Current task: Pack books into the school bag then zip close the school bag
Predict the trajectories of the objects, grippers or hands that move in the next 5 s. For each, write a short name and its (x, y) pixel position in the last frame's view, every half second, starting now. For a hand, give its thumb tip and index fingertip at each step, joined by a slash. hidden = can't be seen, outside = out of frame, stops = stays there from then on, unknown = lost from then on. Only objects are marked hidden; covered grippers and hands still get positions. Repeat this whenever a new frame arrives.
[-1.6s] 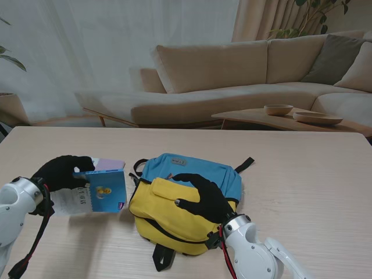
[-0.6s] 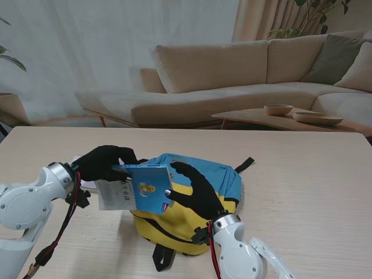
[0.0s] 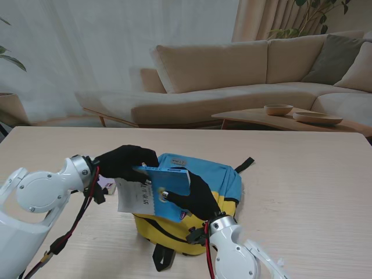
blue and white book: (153, 192) (157, 188) (161, 184) (165, 180) (167, 174) (169, 171) (170, 171) (165, 168) (150, 164) (135, 164) (128, 167)
left hand: (148, 182)/(156, 169) (142, 178)/(149, 161) (136, 174)/(143, 154) (130, 170)/(136, 147) (143, 169)/(141, 152) (151, 169)/(146, 157) (152, 170)/(148, 160) (148, 166)/(144, 158) (133, 163)/(128, 154) (119, 163)/(113, 152) (113, 167)/(106, 155)
right hand: (164, 194)/(171, 171) (169, 190)/(176, 171) (174, 185)/(181, 170) (178, 181)/(185, 170) (181, 175)/(190, 166) (183, 173)/(192, 164) (183, 174)/(192, 164) (180, 175)/(190, 162) (183, 178)/(187, 160) (181, 197)/(180, 176) (177, 208)/(174, 189)

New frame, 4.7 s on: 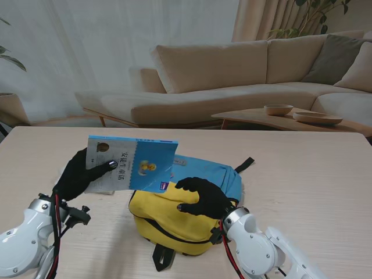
blue and white book: (130, 164) (127, 169) (123, 173) (120, 180) (120, 199) (134, 200) (151, 194) (165, 196) (172, 196) (176, 195) (177, 194)
left hand: (115, 164)/(109, 153) (112, 169)/(105, 156) (108, 173)/(101, 158) (106, 180)/(99, 164) (107, 197)/(103, 180) (124, 197)/(119, 182) (142, 188)/(136, 177) (157, 189)/(151, 178) (167, 190)/(161, 178) (171, 187)/(165, 176) (171, 185)/(165, 174)
right hand: (178, 208)/(176, 186) (176, 209)/(173, 191) (173, 210)/(171, 197) (173, 205)/(171, 196) (180, 179)/(178, 169) (181, 168)/(179, 158) (179, 167)/(177, 158) (177, 169)/(176, 159) (176, 171)/(175, 160) stops

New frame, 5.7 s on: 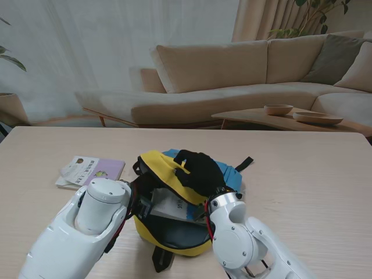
blue and white book: (179, 196) (183, 203) (182, 204) (182, 204) hidden hidden hidden hidden hidden hidden hidden
left hand: (166, 183)/(159, 172) (153, 184)/(147, 172) (139, 185)/(135, 171) (122, 182)/(114, 162) (125, 186)/(122, 165) (124, 195)/(126, 171) (112, 190)/(116, 167) (97, 180)/(103, 159) (88, 175)/(95, 158) (89, 173)/(95, 157) (93, 173)/(97, 158)
right hand: (177, 171)/(176, 160) (177, 170)/(176, 160) (178, 172)/(176, 162) (173, 188)/(170, 177) (168, 211)/(165, 203) (165, 224)/(163, 213) (168, 218)/(165, 200) (172, 208)/(168, 182) (179, 203)/(173, 176) (181, 204)/(175, 176) (182, 204)/(175, 176)

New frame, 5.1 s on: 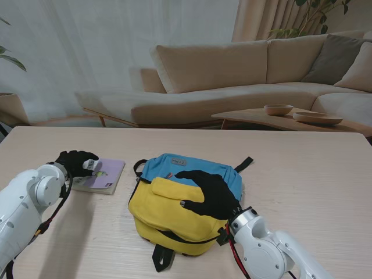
purple and white book: (91, 174) (91, 174) (91, 174) (91, 176) (89, 179) (86, 183) (83, 185) (82, 186) (81, 188) stops
left hand: (94, 173)/(98, 159) (95, 171)/(98, 157) (97, 171)/(100, 156) (98, 172)/(99, 158) (95, 175)/(95, 162) (90, 181)/(93, 165) (86, 183)/(89, 165) (84, 181)/(86, 165) (82, 181)/(85, 168) (79, 179)/(83, 167) (77, 178)/(81, 166)

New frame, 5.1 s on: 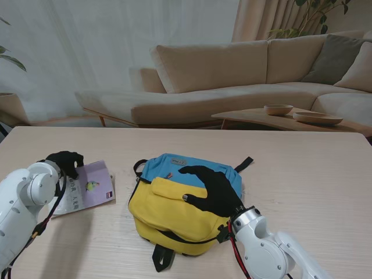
purple and white book: (79, 188) (85, 186) (96, 179) (116, 175) (142, 182) (155, 189) (159, 190) (168, 179) (177, 165) (178, 162) (176, 163)
left hand: (77, 177)/(81, 166) (80, 176)/(84, 165) (90, 169)/(94, 157) (110, 164)/(116, 151) (135, 169)/(142, 157) (149, 175)/(156, 162) (153, 170)/(162, 157) (139, 162)/(148, 143) (135, 162)/(144, 143) (146, 160)/(148, 148) (152, 161)/(149, 152)
right hand: (184, 198)/(179, 170) (185, 194)/(180, 168) (184, 189)/(179, 163) (176, 186)/(175, 159) (166, 189)/(169, 161) (166, 190)/(171, 169) (170, 187)/(176, 171) (180, 175)/(187, 162) (191, 162)/(199, 151) stops

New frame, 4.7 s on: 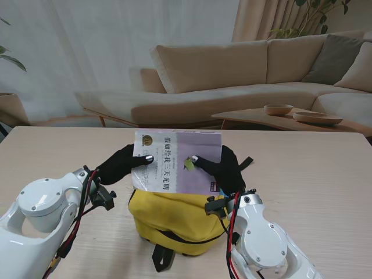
purple and white book: (177, 162) (175, 163) (165, 160) (139, 155) (128, 160) (122, 168) (123, 171) (122, 179) (123, 196) (131, 207) (145, 203)
left hand: (151, 159)/(148, 150) (153, 163)/(149, 153) (144, 156)/(140, 146) (120, 154)/(115, 143) (110, 160)/(104, 147) (105, 167)/(98, 153) (106, 170)/(99, 156) (104, 178)/(98, 162) (107, 193)/(101, 175) (116, 202)/(112, 186) (131, 198)/(126, 185)
right hand: (194, 159)/(203, 149) (191, 161)/(200, 151) (188, 165)/(196, 149) (189, 180)/(190, 159) (177, 210)/(174, 186) (165, 233)/(160, 212) (168, 228)/(163, 216) (173, 211)/(167, 203) (177, 187)/(172, 178) (180, 171)/(174, 161) (178, 169)/(172, 159)

